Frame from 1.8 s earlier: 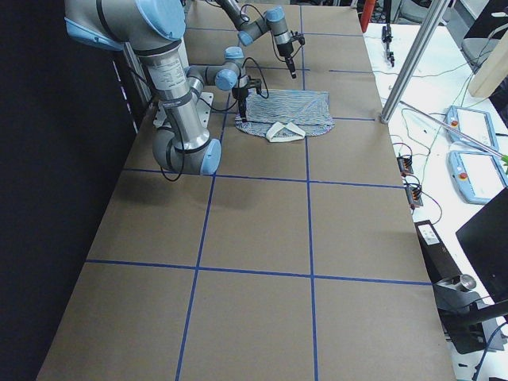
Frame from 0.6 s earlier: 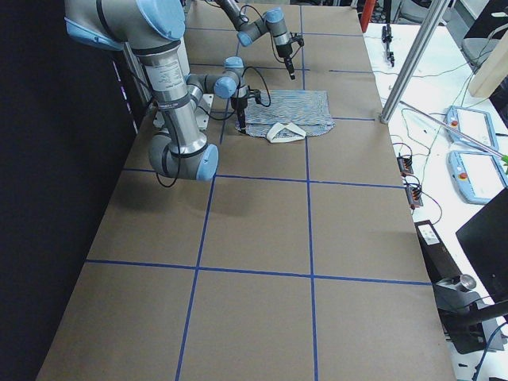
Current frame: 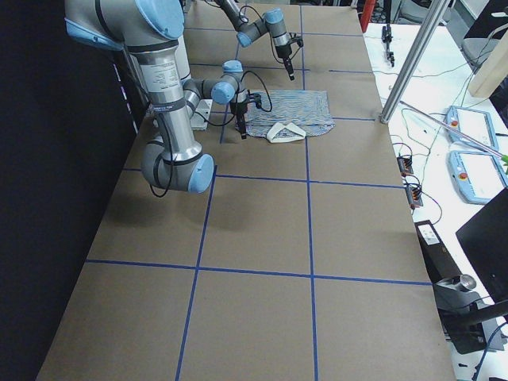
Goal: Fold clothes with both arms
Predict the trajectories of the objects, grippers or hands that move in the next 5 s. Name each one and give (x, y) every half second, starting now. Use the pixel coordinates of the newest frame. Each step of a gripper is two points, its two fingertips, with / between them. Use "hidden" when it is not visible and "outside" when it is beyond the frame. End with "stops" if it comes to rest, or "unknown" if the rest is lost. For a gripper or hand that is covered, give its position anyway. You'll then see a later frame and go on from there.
robot's right gripper: (242, 129)/(244, 139) (244, 123)/(246, 133) (252, 118)/(253, 128) (258, 123)/(260, 132) (264, 132)/(267, 141) (261, 132)/(263, 142) (252, 120)/(245, 131) (246, 122)/(238, 132) (244, 126)/(239, 131) (244, 127)/(244, 127) (245, 125)/(245, 125)

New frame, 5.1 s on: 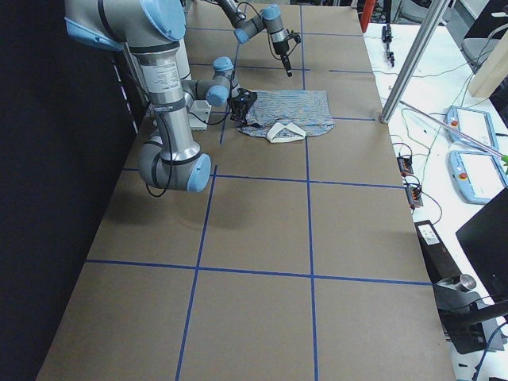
robot's left gripper: (289, 76)/(290, 78) (289, 76)/(290, 78) (288, 76)/(290, 78) (288, 76)/(290, 78) (288, 76)/(290, 78) (288, 76)/(289, 78) (288, 76)/(290, 78) (288, 76)/(290, 78) (288, 76)/(290, 78) (282, 77)/(283, 79) (248, 84)/(251, 87)
robot's right gripper: (245, 125)/(245, 125) (246, 126)/(246, 126) (249, 129)/(249, 129) (251, 128)/(248, 131) (251, 124)/(246, 131) (249, 125)/(244, 133) (248, 127)/(242, 134) (247, 129)/(243, 135) (246, 130)/(245, 131) (246, 125)/(245, 125) (243, 125)/(243, 125)

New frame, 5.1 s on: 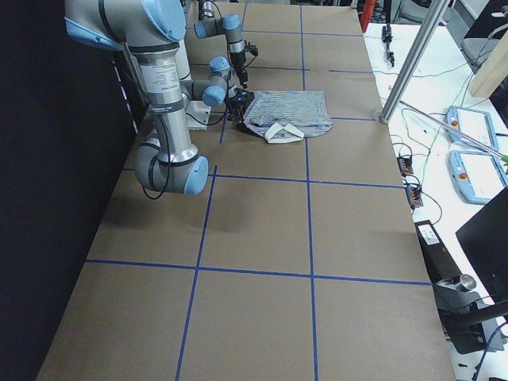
robot's left gripper: (242, 86)/(245, 90) (236, 90)/(238, 94) (235, 93)/(238, 97) (236, 94)/(237, 96) (236, 92)/(236, 92) (232, 81)/(232, 81) (246, 70)/(246, 70) (275, 73)/(275, 73) (294, 85)/(294, 85) (310, 83)/(312, 85) (298, 73)/(299, 74)
robot's right gripper: (243, 125)/(243, 125) (243, 125)/(242, 125) (243, 125)/(242, 125) (243, 125)/(242, 125) (242, 125)/(242, 125) (234, 118)/(233, 118) (240, 103)/(239, 104) (267, 108)/(267, 109) (295, 121)/(295, 122) (325, 120)/(319, 129) (315, 120)/(306, 136)

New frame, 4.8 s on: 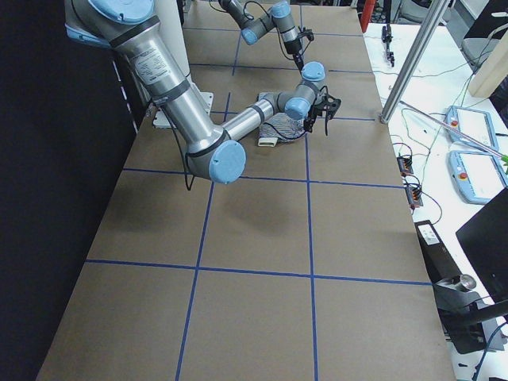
robot's left gripper: (303, 76)/(304, 78) (296, 63)/(295, 63) (304, 36)/(302, 38) (310, 7)/(305, 12) (305, 3)/(301, 9) (309, 1)/(304, 9) (308, 2)/(303, 9) outside/(301, 6) (295, 0)/(292, 7) (285, 3)/(283, 9) (283, 3)/(281, 8)
robot's right gripper: (320, 117)/(311, 132) (309, 138)/(303, 155) (309, 178)/(310, 198) (305, 210)/(309, 233) (309, 229)/(316, 252) (320, 223)/(328, 246) (324, 226)/(331, 250) (319, 244)/(325, 270) (308, 253)/(314, 280) (301, 256)/(308, 283) (298, 253)/(305, 280)

